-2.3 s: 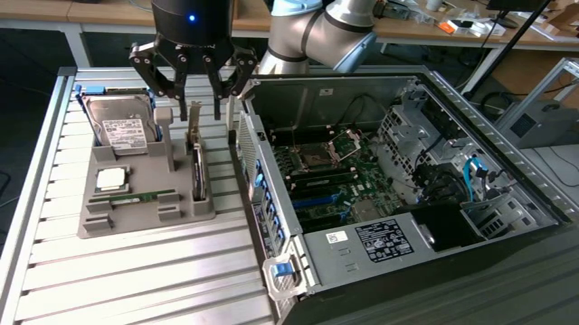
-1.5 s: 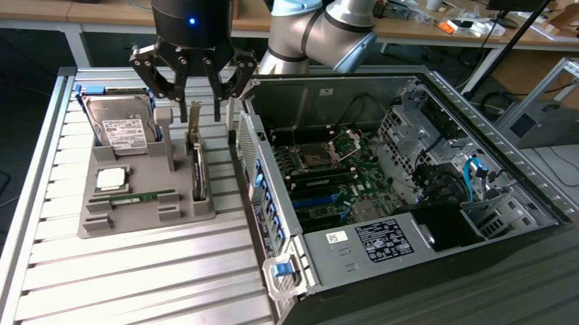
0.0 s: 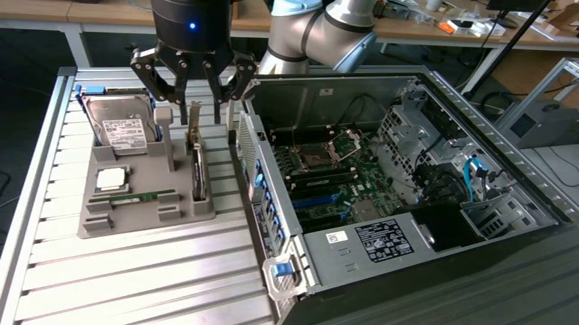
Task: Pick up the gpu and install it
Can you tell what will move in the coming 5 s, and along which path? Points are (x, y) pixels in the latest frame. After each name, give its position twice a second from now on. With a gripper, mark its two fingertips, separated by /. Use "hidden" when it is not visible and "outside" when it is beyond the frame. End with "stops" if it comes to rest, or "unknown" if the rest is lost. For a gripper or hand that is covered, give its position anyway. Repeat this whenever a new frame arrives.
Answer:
robot gripper: (184, 124)/(217, 123) (184, 125)/(217, 124) (184, 125)/(217, 124) (185, 126)/(217, 125) (185, 127)/(217, 126) (185, 127)/(217, 126) (185, 128)/(217, 127) (185, 129)/(217, 128) (185, 132)/(217, 131) (185, 134)/(217, 133) (185, 137)/(217, 136)

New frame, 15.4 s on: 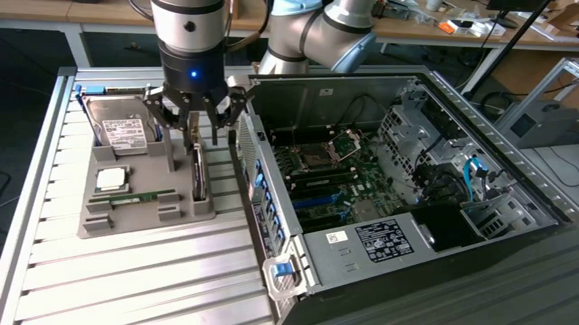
robot gripper: (186, 145)/(214, 144) (186, 141)/(214, 140) (185, 138)/(213, 136) (185, 134)/(212, 132) (185, 131)/(211, 130) (185, 131)/(211, 130) (185, 132)/(211, 131) stops

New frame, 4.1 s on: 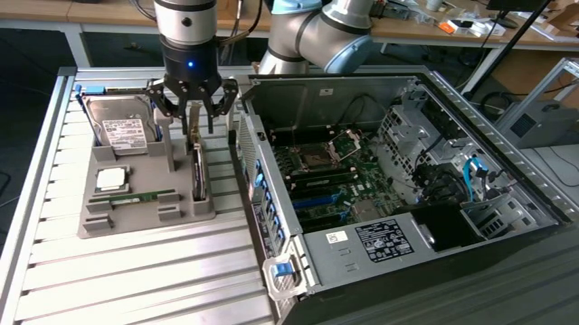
robot gripper: (185, 134)/(211, 133) (184, 134)/(210, 134) (183, 135)/(209, 134) (182, 136)/(208, 135) (183, 134)/(209, 133) (185, 132)/(211, 130) (185, 137)/(211, 135) (186, 143)/(213, 141) (186, 149)/(213, 147) (186, 153)/(213, 151) (186, 157)/(213, 155)

